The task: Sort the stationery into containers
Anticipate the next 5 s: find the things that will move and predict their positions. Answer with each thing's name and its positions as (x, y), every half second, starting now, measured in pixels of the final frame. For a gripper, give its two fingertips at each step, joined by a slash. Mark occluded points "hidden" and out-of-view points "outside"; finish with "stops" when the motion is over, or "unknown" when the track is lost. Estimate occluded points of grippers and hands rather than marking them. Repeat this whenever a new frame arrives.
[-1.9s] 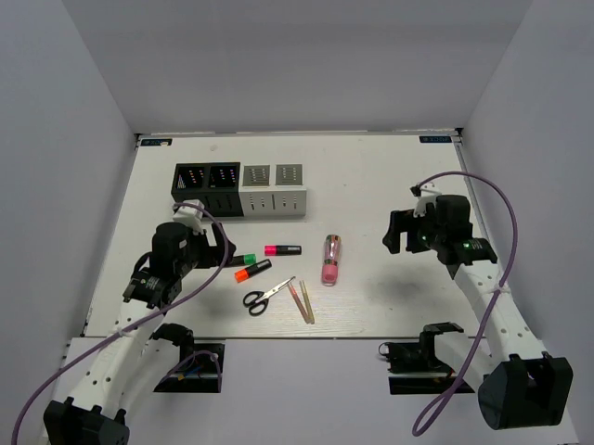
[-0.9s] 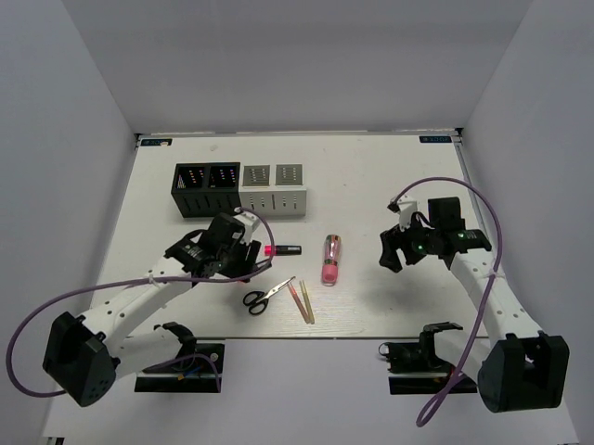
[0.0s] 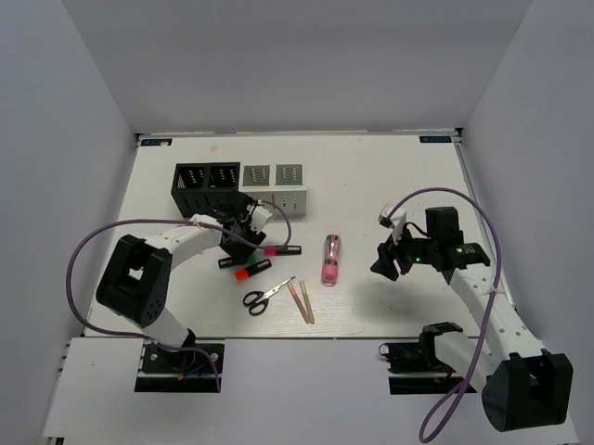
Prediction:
green-capped highlighter: (238, 261) (239, 263) (236, 237) hidden hidden hidden hidden (190, 186) stops
robot's left gripper: (235, 252)/(247, 261) (244, 258)/(249, 263) (239, 249)/(246, 254) (190, 162)/(199, 160) (178, 155)/(186, 152) (181, 168)/(199, 163) (220, 174)/(226, 174) (261, 274)/(272, 284) (258, 269)/(270, 280) (250, 259)/(262, 269) (256, 260)/(261, 264)
robot's right gripper: (371, 267)/(381, 252) (371, 267)/(381, 252) (375, 263)/(377, 260) (368, 271)/(376, 256) (368, 271)/(374, 259) (367, 274)/(375, 257) (365, 275)/(379, 255) (362, 274)/(371, 259) stops

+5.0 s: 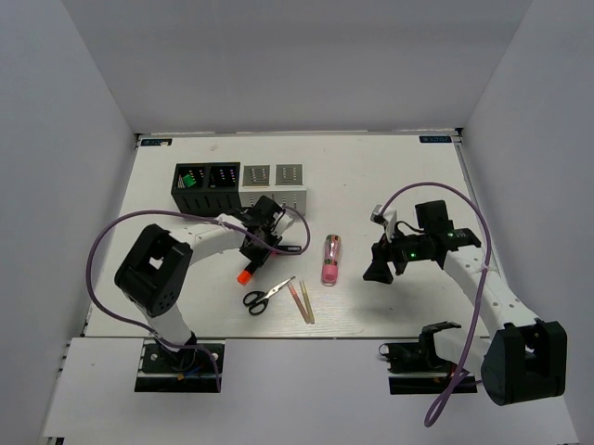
orange-capped highlighter: (252, 269) (222, 211) hidden hidden hidden hidden hidden hidden hidden hidden hidden
robot's left gripper: (256, 260)/(261, 264) (229, 205)/(237, 207) (168, 159)/(176, 156) (171, 156)/(179, 153) (174, 160)/(190, 154) (236, 200)/(258, 200) (199, 271)/(221, 264) (149, 287)/(176, 271) stops
robot's right gripper: (363, 276)/(372, 261) (365, 275)/(369, 268) (366, 269)/(366, 269) (367, 268)/(367, 268) (365, 274)/(370, 263) (362, 277)/(368, 263) (313, 243)/(314, 221) (282, 260)/(280, 234) (271, 260)/(268, 236) (276, 265)/(271, 246) (281, 270)/(279, 265)

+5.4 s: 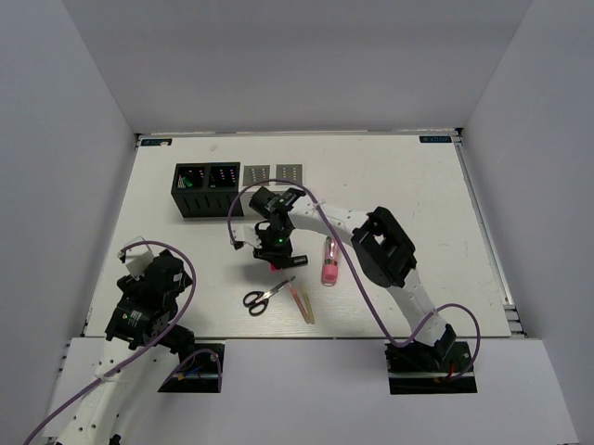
pink-capped highlighter: (289, 262) (284, 256) (284, 256) (284, 256) (286, 259) (288, 264) (259, 232) (230, 201) (203, 180) (191, 173) (194, 172)
robot's right gripper: (277, 267)/(276, 261) (267, 247)/(267, 245) (277, 266)/(275, 251) (274, 261)/(274, 253) (276, 264)/(276, 256) (278, 267)/(278, 260) (254, 236)/(255, 229) (219, 200)/(221, 191) (188, 171)/(191, 162) (179, 171)/(183, 163) (185, 163)/(189, 155)

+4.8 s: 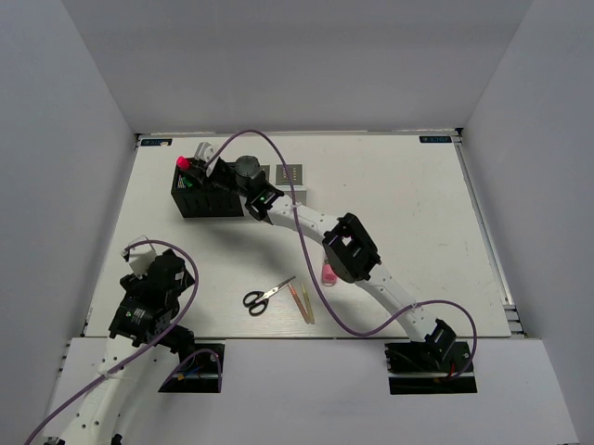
pink-capped highlighter: (193, 172) (196, 171) (195, 171) (194, 172) (195, 179) (193, 186) stops
robot's left gripper: (151, 289)/(178, 272) (151, 289)/(178, 272) (151, 289)/(178, 272) (151, 289)/(178, 272) (151, 289)/(178, 272) (167, 280)/(167, 280) (212, 275)/(234, 274) (235, 288)/(250, 294) (236, 292)/(248, 298) (241, 293)/(249, 297) (246, 297)/(246, 297)
robot's right gripper: (183, 166)/(187, 158) (186, 164)/(190, 157) (185, 165)/(189, 157) (185, 166)/(189, 159) (184, 177)/(192, 163) (192, 169)/(192, 169) (260, 134)/(260, 132) (342, 257)/(346, 249) (347, 258)/(351, 253) (351, 253)/(354, 247) (352, 252)/(358, 243)

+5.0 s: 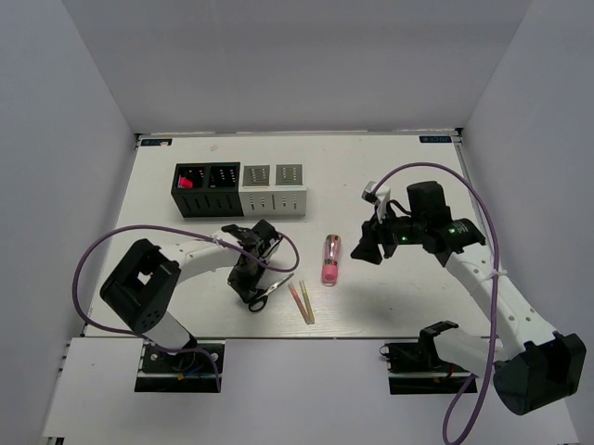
black-handled scissors: (264, 294) (249, 238) (230, 164) (204, 152) (206, 168) (209, 173) (212, 176) stops
robot's left gripper: (246, 297)/(246, 297) (239, 205)/(239, 205) (223, 138)/(223, 138) (189, 135)/(189, 135) (188, 155)/(188, 155) (194, 163)/(194, 163) (199, 149)/(202, 169) (226, 139)/(228, 146) (246, 254)/(267, 261) (284, 268)/(307, 273) (325, 238)/(352, 242)
robot's right gripper: (351, 253)/(359, 242) (356, 248)/(357, 246) (356, 248)/(358, 246) (356, 249)/(358, 246) (356, 249)/(358, 246) (357, 249)/(358, 247) (356, 250)/(358, 247) (354, 253)/(361, 243) (359, 249)/(379, 234) (364, 239)/(388, 229) (373, 231)/(397, 225)

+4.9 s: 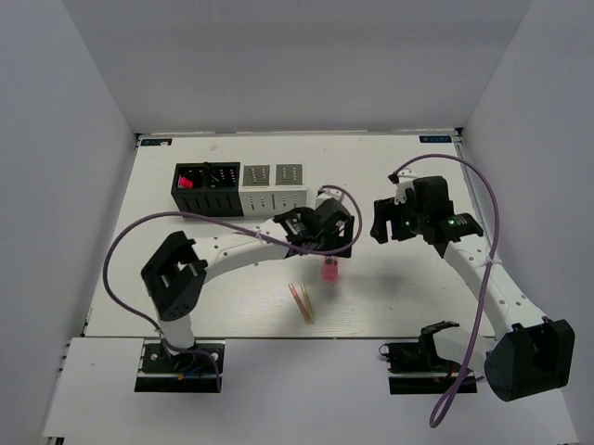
clear pen tube with pink cap: (331, 260) (331, 260) (329, 257) (302, 220) (261, 159) hidden hidden hidden hidden (253, 179) (253, 179)
robot's left gripper: (318, 245)/(346, 249) (319, 246)/(346, 249) (321, 251)/(338, 254) (313, 211)/(332, 215) (242, 137)/(262, 134) (245, 141)/(263, 139) (244, 144)/(261, 143) (241, 159)/(258, 158) (250, 149)/(258, 149) (261, 230)/(279, 228) (285, 295)/(298, 291)
robot's right gripper: (372, 232)/(396, 226) (375, 228)/(399, 223) (376, 227)/(400, 222) (381, 226)/(389, 224) (378, 232)/(380, 231) (378, 232)/(378, 232) (378, 232)/(378, 232) (378, 233)/(378, 233) (374, 234)/(381, 231) (370, 243)/(371, 243) (367, 246)/(373, 244)

